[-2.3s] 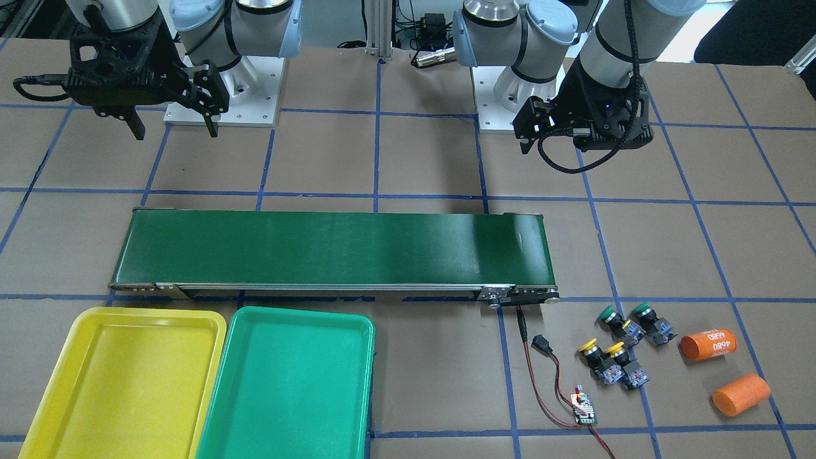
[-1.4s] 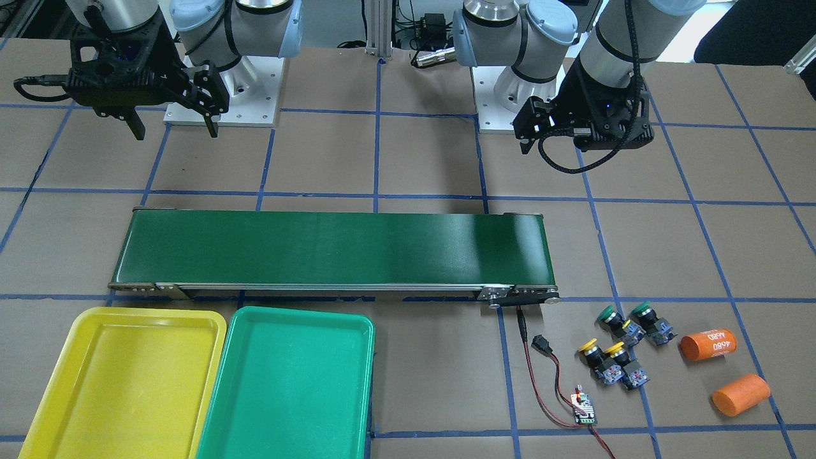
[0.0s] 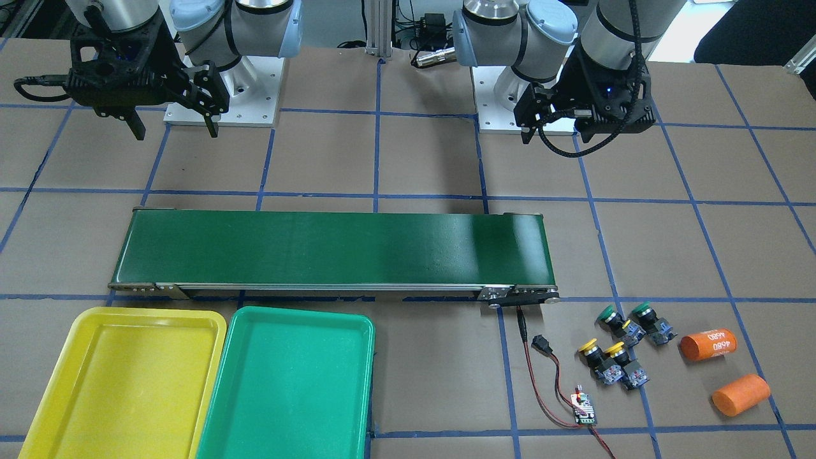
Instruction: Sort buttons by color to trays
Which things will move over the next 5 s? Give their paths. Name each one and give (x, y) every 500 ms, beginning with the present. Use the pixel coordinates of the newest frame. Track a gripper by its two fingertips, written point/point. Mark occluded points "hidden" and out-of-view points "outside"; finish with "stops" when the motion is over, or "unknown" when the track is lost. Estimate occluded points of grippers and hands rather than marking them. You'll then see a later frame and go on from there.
robot's left gripper: (580, 140)/(526, 141) (579, 143)/(525, 143) (581, 149)/(527, 149) (587, 159)/(532, 159) (610, 166)/(555, 169) (654, 183)/(601, 189) (722, 214)/(674, 228) (747, 279)/(703, 297) (756, 338)/(714, 356) (777, 364)/(734, 379) (790, 374)/(748, 390)

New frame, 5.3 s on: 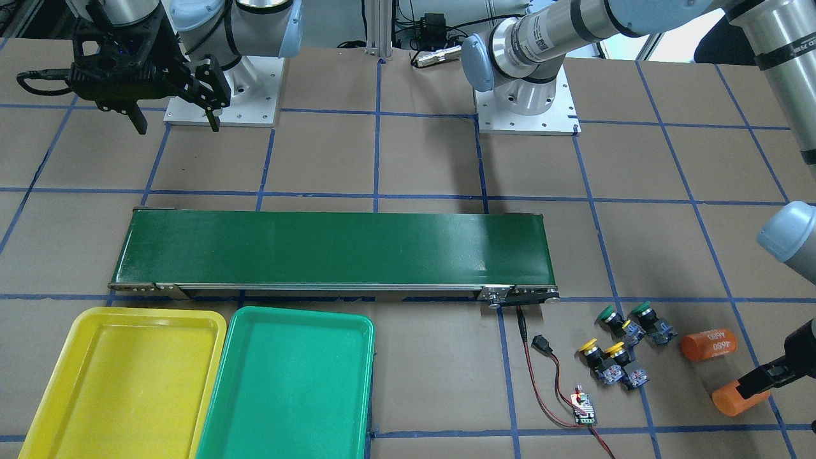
plain orange cylinder: (741, 394) (741, 394) (741, 394) (741, 394) (741, 394) (740, 393) (701, 367) (637, 323) (574, 280) (556, 269) (539, 258)
robot's left gripper: (784, 378)/(743, 394) (776, 383)/(735, 398) (766, 387)/(727, 402) (766, 389)/(726, 403) (761, 388)/(721, 402) (754, 389)/(716, 402) (750, 381)/(708, 390) (655, 335)/(606, 332) (591, 281)/(547, 275) (556, 260)/(514, 255) (548, 254)/(508, 249)

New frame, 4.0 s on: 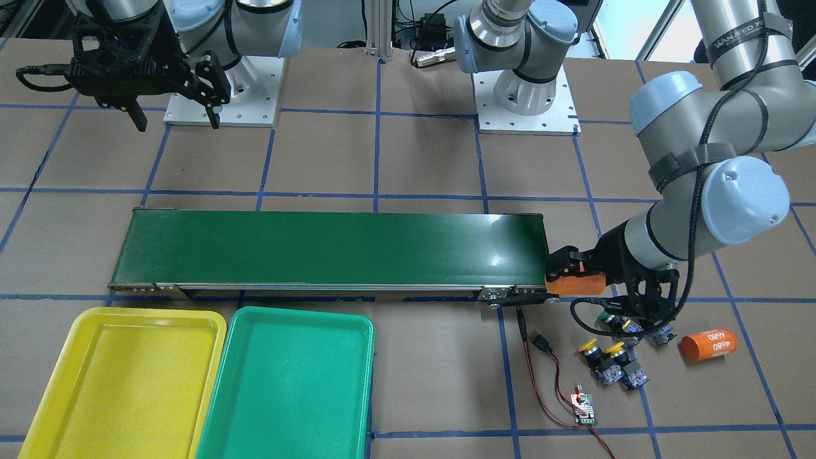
plain orange cylinder: (575, 280) (557, 270) (539, 259) (525, 251) (515, 249) (506, 247) (498, 247) (490, 247) (482, 247) (473, 247) (464, 247)
robot's left gripper: (593, 282)/(548, 276) (556, 261)/(515, 255) (548, 254)/(508, 249) (549, 253)/(506, 247) (559, 252)/(514, 246) (661, 269)/(609, 267) (742, 316)/(689, 317) (746, 344)/(695, 345) (740, 355)/(691, 356) (746, 347)/(699, 349) (743, 346)/(697, 348)

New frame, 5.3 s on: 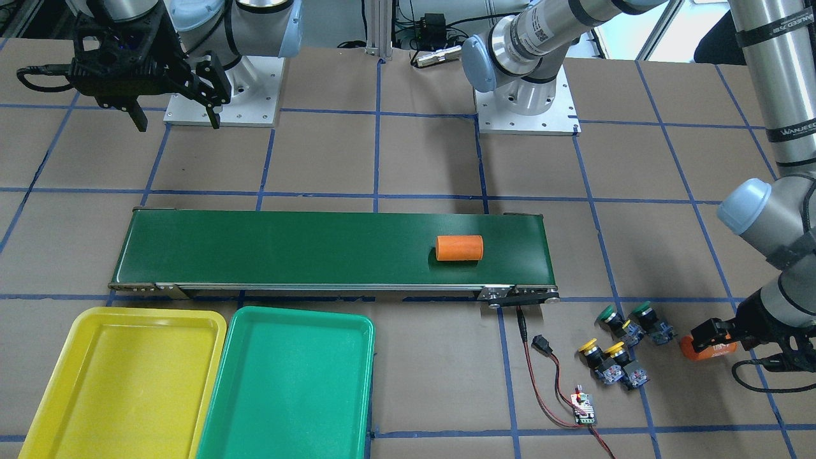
plain orange cylinder: (459, 247) (450, 247) (441, 247) (432, 247) (422, 247) (413, 247) (404, 247) (395, 247) (386, 247) (377, 247) (367, 247)
orange cylinder marked 4680: (708, 344) (708, 344) (712, 341) (704, 331) (623, 289) (569, 263) (546, 257) (524, 251) (513, 249) (503, 249) (494, 249)
robot's left gripper: (740, 346)/(695, 348) (729, 347)/(686, 348) (725, 348)/(684, 350) (730, 340)/(685, 339) (659, 298)/(613, 292) (568, 263)/(525, 255) (549, 256)/(507, 247) (548, 250)/(504, 241) (579, 248)/(530, 240) (672, 264)/(622, 267) (700, 310)/(657, 313)

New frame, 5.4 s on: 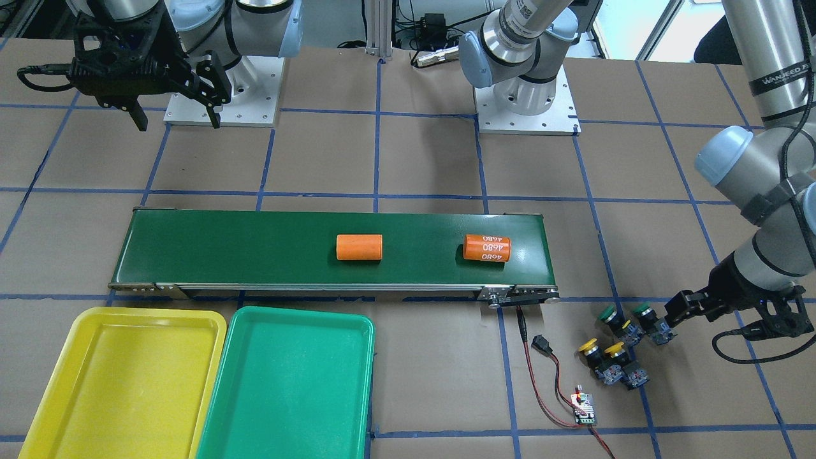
plain orange cylinder: (360, 247) (350, 247) (341, 246) (332, 246) (323, 246) (315, 246) (306, 246) (297, 246) (288, 246) (280, 246) (271, 246)
orange cylinder marked 4680: (486, 249) (477, 249) (469, 249) (461, 249) (453, 249) (444, 249) (436, 248) (427, 248) (418, 247) (410, 247) (401, 247)
green push button: (653, 324) (653, 324) (653, 324) (638, 309) (618, 287) (597, 266) (575, 255) (552, 252) (529, 248) (515, 247) (506, 246)
robot's left gripper: (703, 318)/(668, 323) (694, 322)/(660, 327) (683, 326)/(650, 332) (677, 330)/(649, 335) (676, 324)/(661, 326) (634, 287)/(617, 285) (555, 262)/(538, 258) (539, 263)/(523, 260) (541, 257)/(515, 251) (566, 254)/(519, 246) (638, 266)/(591, 266)

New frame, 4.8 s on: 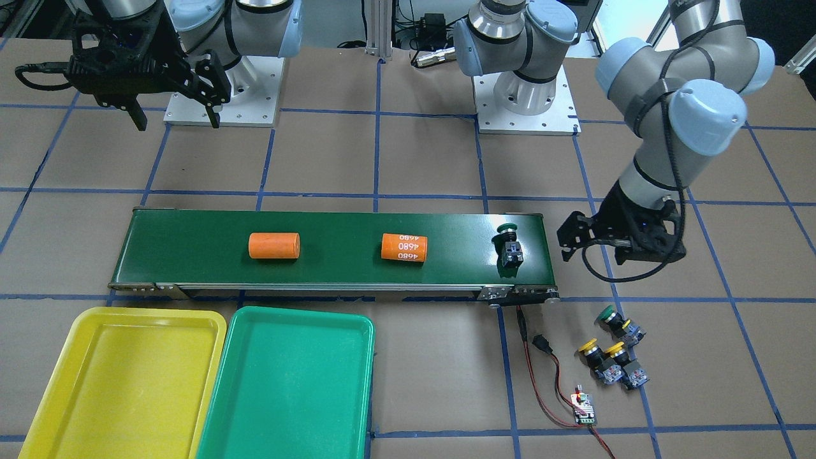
plain orange cylinder: (274, 246) (265, 246) (256, 245) (247, 245) (238, 245) (229, 245) (220, 245) (211, 245) (202, 245) (193, 244) (184, 244)
orange cylinder marked 4680: (404, 247) (396, 247) (387, 247) (379, 247) (370, 247) (361, 247) (352, 247) (343, 247) (335, 247) (326, 247) (317, 247)
green push button: (509, 246) (501, 246) (493, 246) (486, 246) (477, 246) (469, 246) (460, 246) (452, 246) (443, 246) (435, 246) (426, 245)
green push button: (621, 326) (621, 326) (621, 326) (621, 326) (621, 324) (622, 321) (615, 312) (593, 289) (570, 266) (555, 259) (541, 257)
robot's left gripper: (614, 261)/(566, 258) (660, 285)/(615, 289) (674, 320)/(630, 326) (668, 336)/(631, 343) (654, 337)/(625, 343) (650, 337)/(621, 343) (639, 334)/(624, 337) (650, 323)/(633, 324) (597, 294)/(578, 291) (553, 282)/(535, 275) (541, 276)/(524, 269)

